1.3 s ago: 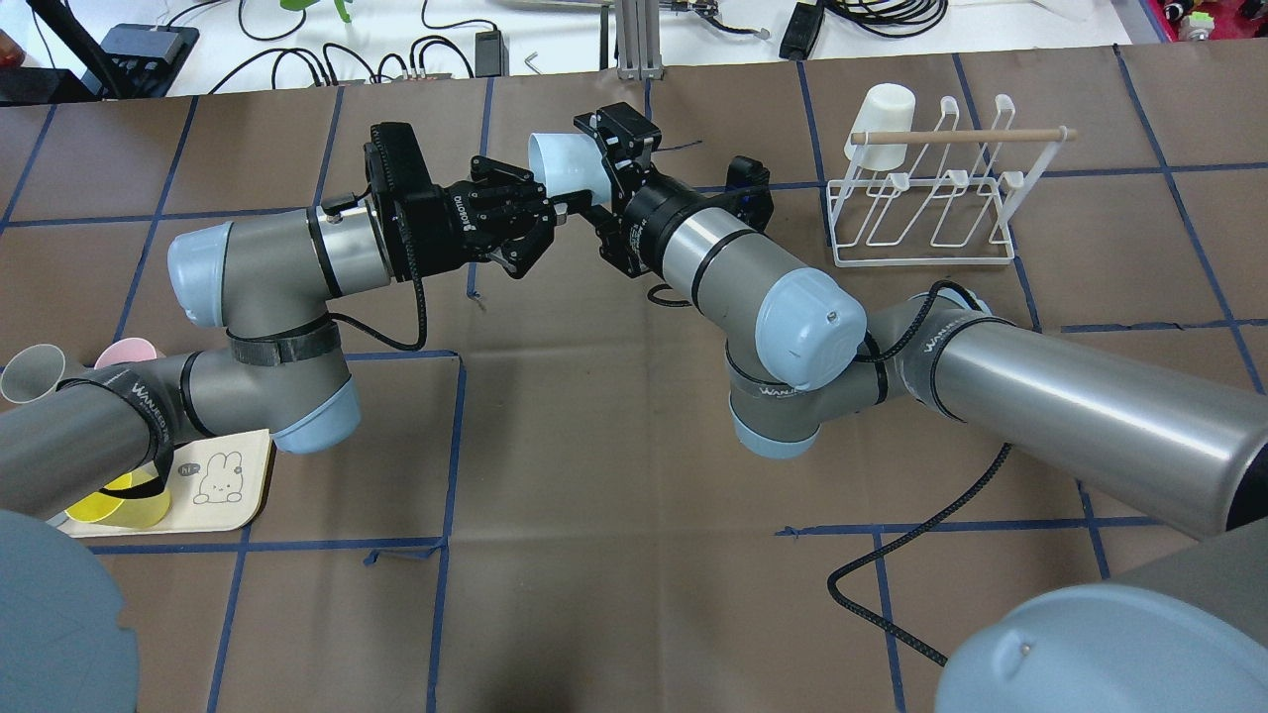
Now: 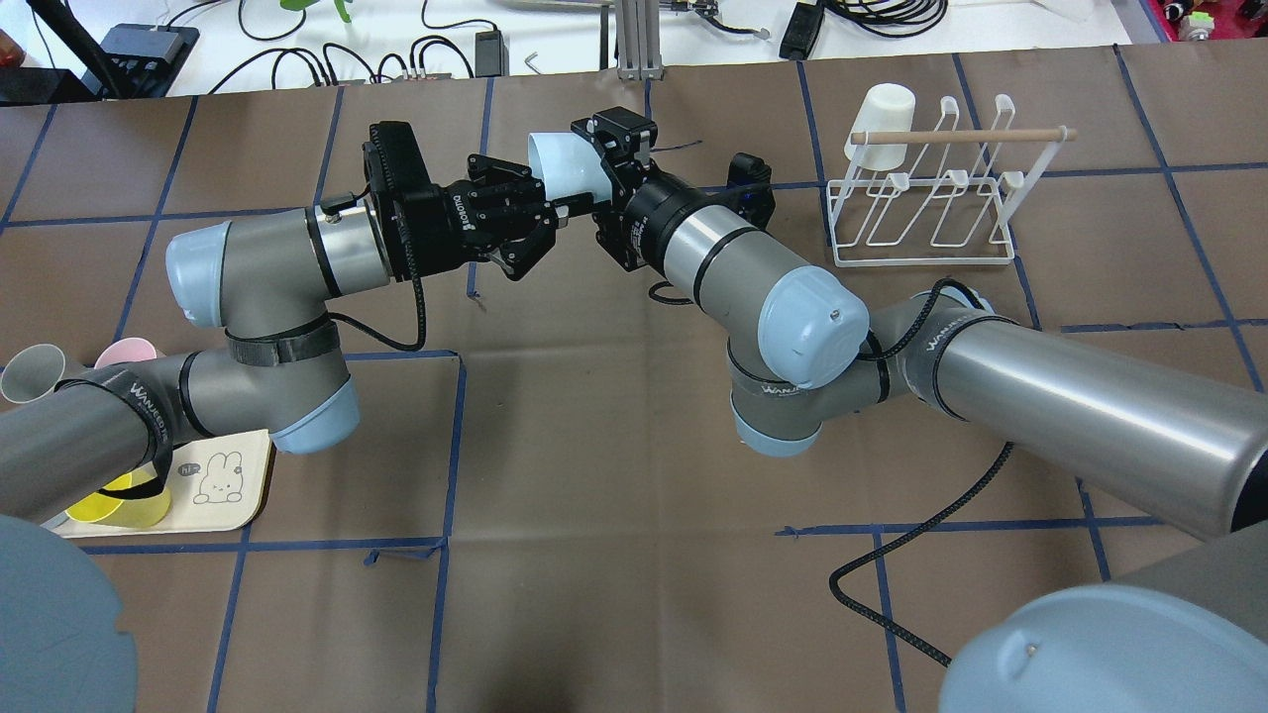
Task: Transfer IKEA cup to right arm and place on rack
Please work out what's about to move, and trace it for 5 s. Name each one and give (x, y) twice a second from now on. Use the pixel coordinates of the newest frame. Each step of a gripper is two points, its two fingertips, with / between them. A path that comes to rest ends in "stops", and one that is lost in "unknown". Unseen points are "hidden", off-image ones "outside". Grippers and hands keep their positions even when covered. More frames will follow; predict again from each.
light blue cup: (569, 168) (569, 169) (569, 170) (571, 169) (646, 130) (720, 90) (798, 54) (914, 59) (1029, 54) (1070, 44) (1064, 50)
robot's left gripper: (590, 191)/(593, 197) (580, 176)/(597, 211) (567, 168)/(590, 212) (508, 157)/(534, 205) (462, 137)/(496, 189) (402, 77)/(450, 99) (369, 78)/(427, 76) (351, 115)/(426, 106) (305, 158)/(395, 147) (314, 176)/(409, 170) (302, 182)/(397, 183)
robot's right gripper: (580, 127)/(581, 186) (580, 127)/(581, 187) (578, 126)/(579, 186) (580, 124)/(581, 184) (620, 99)/(617, 160) (714, 35)/(712, 97) outside/(824, 51) (917, 8)/(957, 41) (1005, 20)/(1063, 28) (1040, 18)/(1102, 15) (1032, 28)/(1090, 24)

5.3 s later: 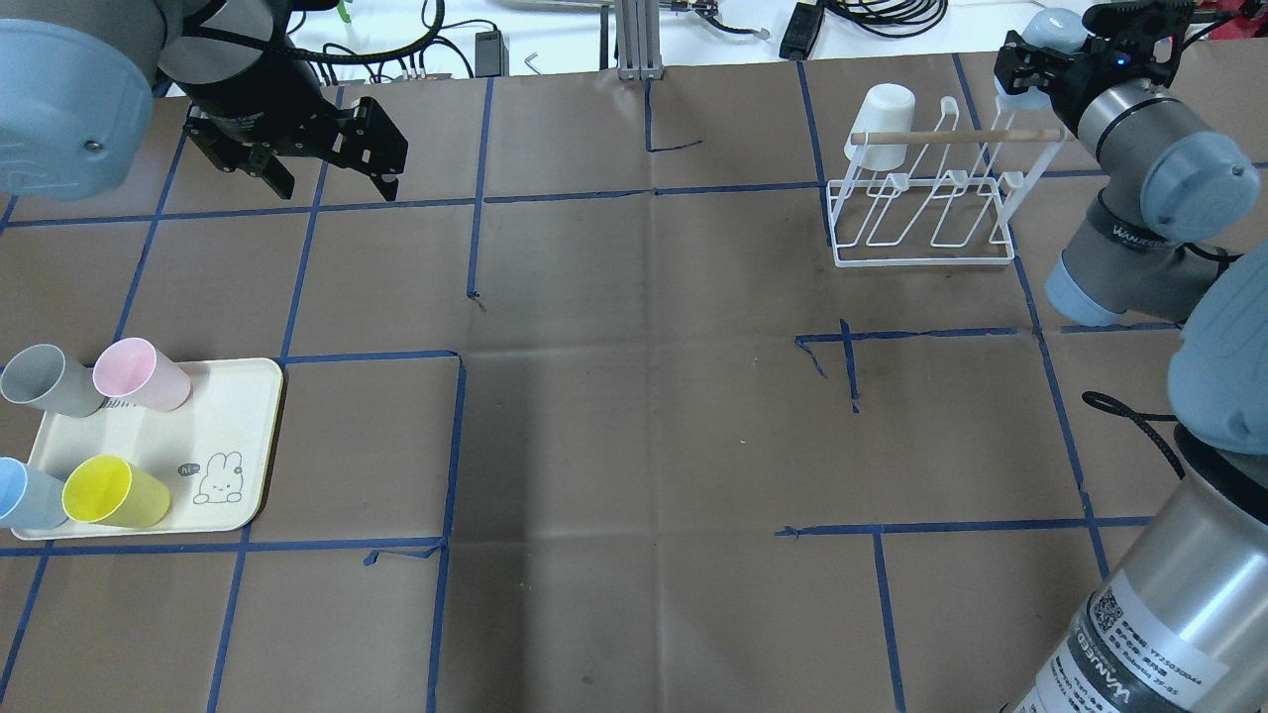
light blue cup: (1042, 57) (1029, 70) (1015, 82) (997, 110) (985, 131) (985, 131) (985, 131) (985, 131) (985, 131) (985, 131) hidden
robot's right gripper: (1013, 37)/(1069, 33) (991, 49)/(1046, 45) (981, 69)/(1034, 65) (977, 73)/(1050, 68) (987, 51)/(1062, 46) outside (995, 8)/(1083, 10) (933, 138)/(1025, 145) (896, 255)/(996, 262) (885, 268)/(992, 271) (839, 269)/(946, 262)

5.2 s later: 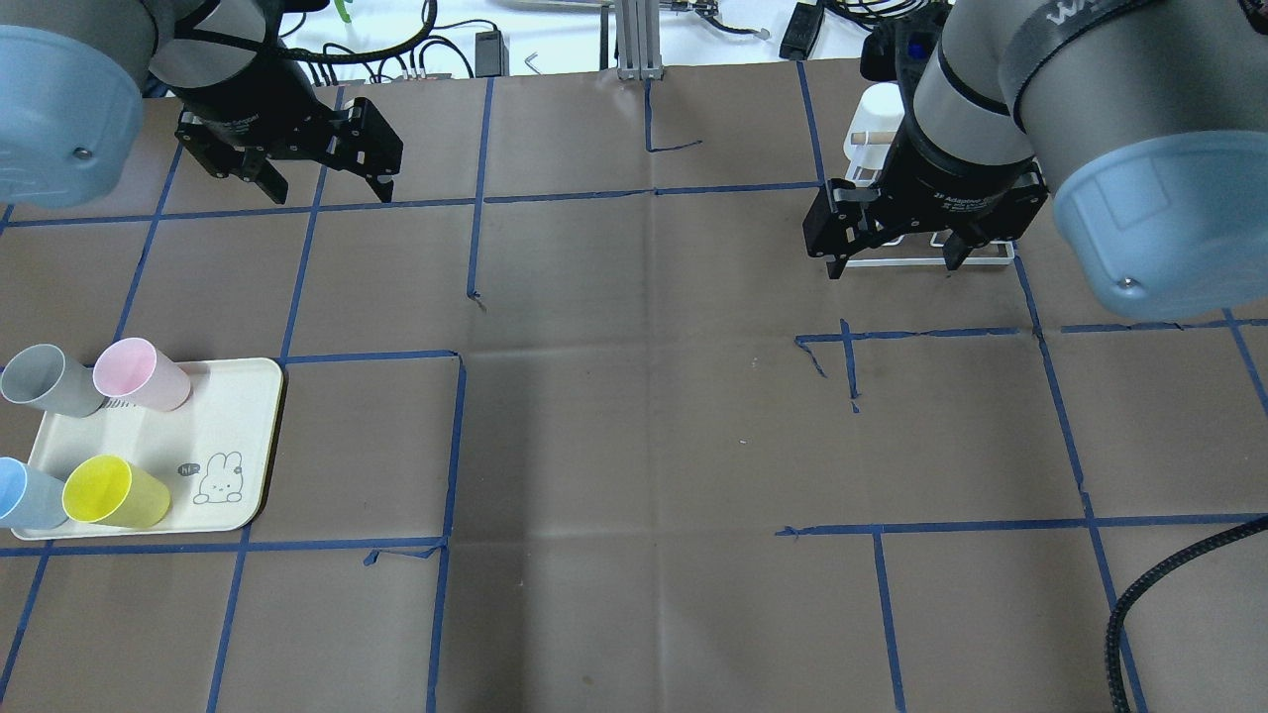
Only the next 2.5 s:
robot's right gripper: (835, 270)/(942, 263) (868, 251)/(975, 251) (875, 245)/(983, 245) stops

